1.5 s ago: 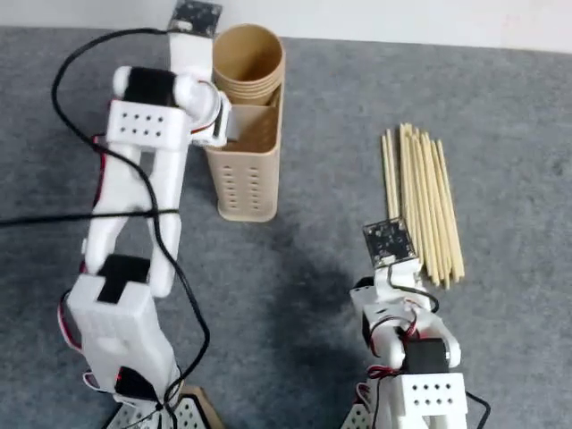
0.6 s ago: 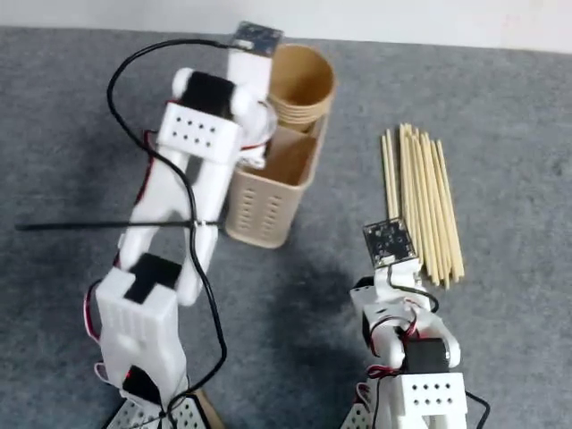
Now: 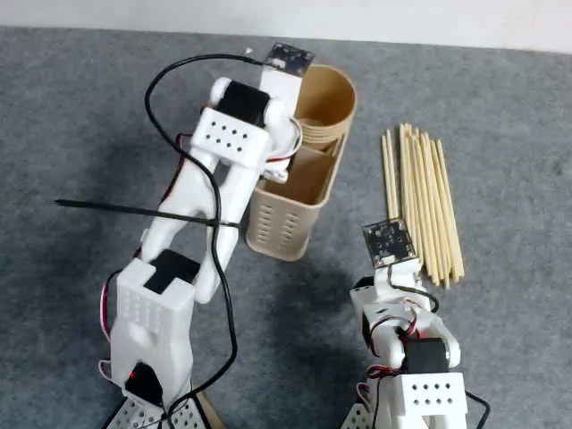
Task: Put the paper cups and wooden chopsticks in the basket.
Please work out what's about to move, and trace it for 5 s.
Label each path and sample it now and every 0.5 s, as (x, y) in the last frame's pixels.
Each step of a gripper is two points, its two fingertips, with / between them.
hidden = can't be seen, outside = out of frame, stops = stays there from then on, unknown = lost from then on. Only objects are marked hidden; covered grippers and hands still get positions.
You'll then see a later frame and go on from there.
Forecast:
beige plastic basket: (296, 189) (305, 188) (314, 187) (321, 186) stops
left gripper: (272, 181)/(281, 184) (279, 177)/(291, 180) (287, 174)/(301, 175) (288, 162)/(306, 162) (261, 112)/(290, 112) (98, 152)/(122, 150) (130, 281)/(143, 283) (139, 288)/(149, 290) (142, 289)/(152, 292) stops
right gripper: (362, 282)/(371, 279) (362, 282)/(371, 279) (362, 282)/(371, 279) (362, 282)/(371, 279) (362, 282)/(371, 279) (438, 243)/(449, 240) (509, 206)/(525, 204) (462, 189)/(481, 187) (452, 201)/(469, 198) (447, 206)/(463, 203) (446, 206)/(460, 203)

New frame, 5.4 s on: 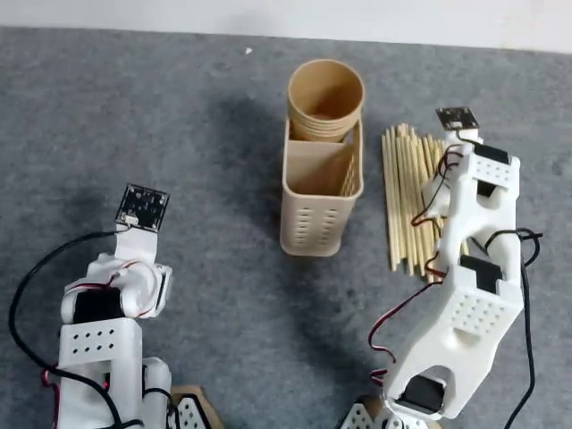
wooden chopstick: (455, 207) (456, 207) (455, 76) (363, 38) (355, 82) (345, 160) (344, 190) stops
wooden chopstick: (450, 208) (450, 208) (455, 208) hidden (458, 210) (456, 209) (455, 208) (456, 208) (456, 207) (464, 188) (490, 112)
wooden chopstick: (441, 207) (441, 207) (441, 207) (441, 207) (441, 207) (441, 207) (441, 207) (442, 207) (445, 207) (459, 191) (483, 126)
wooden chopstick: (446, 209) (446, 209) (446, 209) hidden (446, 209) (446, 209) (446, 209) (447, 209) (449, 208) (461, 191) (490, 134)
right gripper: (448, 206)/(459, 203) (451, 205)/(459, 203) (450, 82)/(459, 82) (359, 23)/(371, 22) (344, 107)/(355, 105) (417, 162)/(438, 157) (462, 193)/(486, 190) (447, 220)/(468, 216) (448, 223)/(465, 220) (460, 207)/(470, 205) (477, 143)/(488, 142)

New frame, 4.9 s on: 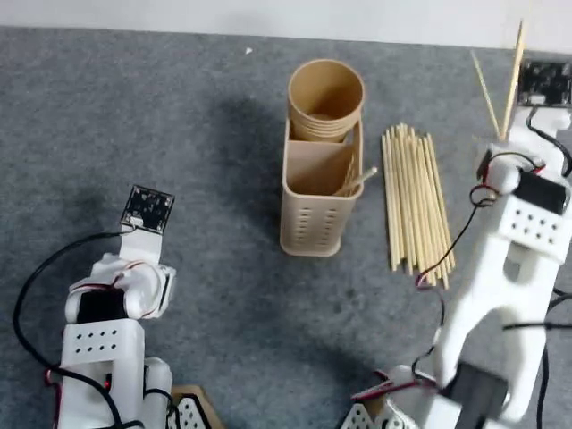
wooden chopstick: (344, 190) (344, 190) (344, 190) (344, 188) (341, 174) stops
wooden chopstick: (506, 116) (428, 96) (350, 76) (345, 100) (336, 161) stops
wooden chopstick: (497, 130) (425, 114) (353, 98) (339, 130) (319, 213) (324, 247) (329, 282) (333, 316) stops
wooden chopstick: (502, 125) (442, 167) (382, 209) stops
wooden chopstick: (441, 201) hidden hidden (441, 201) hidden hidden hidden (442, 203) (431, 139) (420, 75) (357, 73)
wooden chopstick: (435, 219) hidden hidden (435, 219) hidden hidden hidden (442, 215) (432, 148) (422, 80) (360, 74)
wooden chopstick: (431, 205) (431, 205) (431, 205) (431, 205) hidden hidden hidden (436, 204) hidden hidden (446, 203)
right gripper: (492, 150)/(503, 148) (416, 117)/(429, 116) (340, 83)/(356, 84) (336, 136)/(350, 134) (358, 126)/(400, 114) (385, 155)/(417, 146) (411, 184)/(434, 178) (437, 213)/(450, 210) (424, 138)/(440, 137) (410, 63)/(429, 64) (347, 66)/(364, 66)

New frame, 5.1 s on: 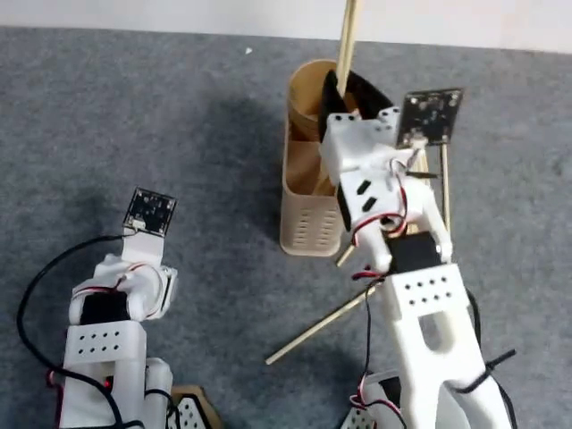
wooden chopstick: (342, 76) (336, 130) (333, 155) (332, 165) stops
wooden chopstick: (345, 76) (353, 125) (347, 154) (345, 165) stops
wooden chopstick: (446, 203) (446, 203) (446, 203) (444, 203) (447, 192) (470, 136) (446, 67) (365, 57) (345, 94) (343, 120) (341, 146)
wooden chopstick: (425, 214) (425, 214) (425, 214) (429, 214) (440, 202) (467, 145) (443, 75) (369, 97) (370, 239) (386, 264) (403, 289)
wooden chopstick: (431, 207) (431, 207) (431, 207) (433, 207) (442, 197) (468, 143) (446, 73) (376, 88) (373, 193) (375, 196) (377, 200)
right gripper: (332, 71)/(349, 71) (336, 72)/(372, 68) (422, 130)/(452, 128) (445, 179)/(469, 177) (435, 204)/(452, 201) (460, 158)/(472, 156) (433, 63)/(452, 65) (352, 44)/(373, 47) (341, 94)/(357, 95) (368, 136)/(385, 135) (394, 177)/(414, 175)

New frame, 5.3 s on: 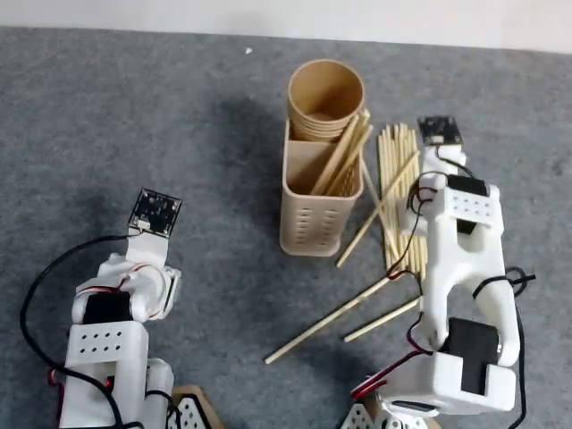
wooden chopstick: (378, 202) (380, 204) (438, 207) (460, 210) (468, 212) (476, 214) (481, 215) (481, 215) (481, 215) hidden (481, 215)
wooden chopstick: (420, 198) hidden (434, 202) (448, 204) (460, 171) (472, 139) (455, 113) (395, 95) (352, 121) (340, 157) (338, 162)
wooden chopstick: (417, 211) hidden (432, 210) (443, 208) (455, 180) (467, 153) (450, 127) (392, 103) (362, 128) (366, 168) (366, 173)
right gripper: (410, 202)/(431, 199) (379, 198)/(400, 194) (424, 197)/(445, 195) (435, 190)/(459, 188) (450, 163)/(469, 162) (466, 135)/(479, 136) (449, 116)/(460, 118) (386, 110)/(398, 110) (348, 112)/(372, 108) (416, 102)/(451, 104) (450, 177)/(476, 177)

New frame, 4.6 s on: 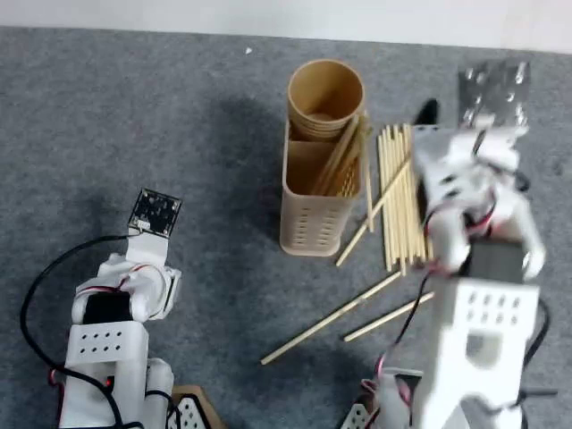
wooden chopstick: (366, 173) (366, 173) (366, 173) (367, 172) (369, 165) (371, 159) stops
right gripper: (433, 99)/(469, 103) (454, 197)/(477, 196) (407, 200)/(431, 197) (377, 202)/(401, 198) (416, 202)/(438, 199) (454, 201)/(476, 199) (430, 198)/(452, 195) (414, 201)/(432, 198) (420, 202)/(435, 200) (431, 198)/(444, 196) (430, 209)/(445, 207)

